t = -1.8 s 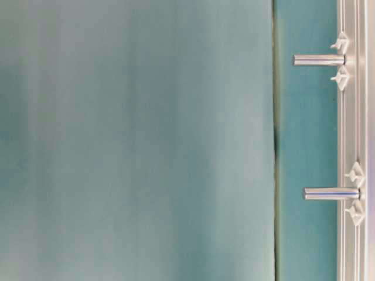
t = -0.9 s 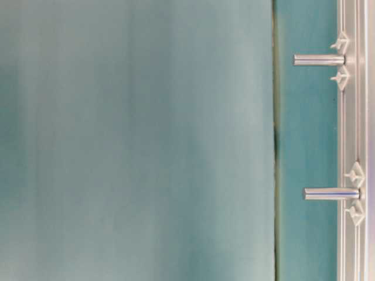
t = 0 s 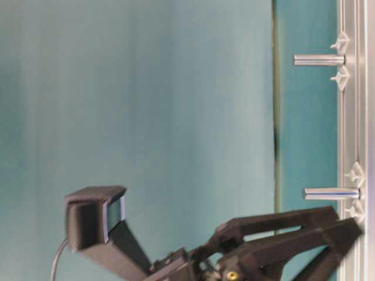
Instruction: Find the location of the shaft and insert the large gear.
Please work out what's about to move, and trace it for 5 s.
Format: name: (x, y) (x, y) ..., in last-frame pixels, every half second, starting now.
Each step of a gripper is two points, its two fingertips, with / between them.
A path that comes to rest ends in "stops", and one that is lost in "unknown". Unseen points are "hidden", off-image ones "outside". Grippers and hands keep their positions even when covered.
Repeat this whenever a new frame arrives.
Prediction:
large blue gear: hidden hidden hidden hidden hidden hidden hidden (334, 98) (273, 66) (287, 56) (294, 54)
robot's left gripper: (308, 193)/(333, 207) (361, 191)/outside outside outside outside outside outside (312, 99)/(349, 97) (219, 53)/(239, 42) (241, 45)/(267, 34) (251, 43)/(278, 31)

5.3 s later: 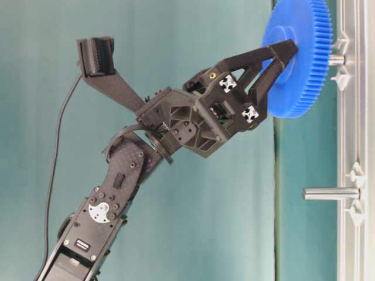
large blue gear: (296, 54) (298, 54) (297, 53) (296, 55) (295, 57) (295, 59) (294, 59) (294, 59) (305, 59) (327, 59) (333, 59)
robot's left gripper: (248, 48)/(273, 35) (252, 49)/(278, 36) (269, 63)/(295, 51) (267, 68)/(292, 57) (275, 78)/(302, 69) (275, 80)/(306, 70) (254, 63)/(284, 49) (244, 58)/(270, 42) (245, 59)/(270, 41) (262, 55)/(290, 36) (258, 59)/(282, 37)

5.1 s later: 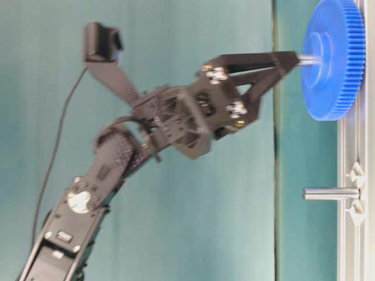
robot's left gripper: (252, 61)/(274, 39) (218, 74)/(232, 54) (198, 96)/(207, 79) (178, 116)/(183, 104) (168, 146)/(170, 141) (153, 171)/(152, 172) (147, 190)/(144, 198) (139, 205)/(135, 218) (132, 215)/(125, 231) (129, 224)/(121, 242) (123, 232)/(114, 254)

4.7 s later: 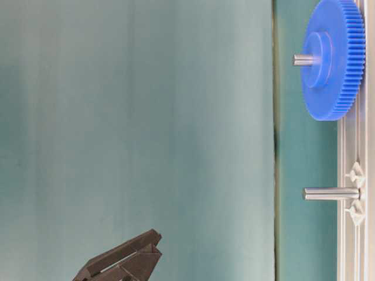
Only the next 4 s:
robot's left gripper: (128, 224)/(120, 243) (116, 236)/(104, 259) (119, 243)/(108, 269) (115, 255)/outside (114, 261)/outside (109, 266)/outside (112, 269)/outside (114, 272)/outside (114, 272)/outside

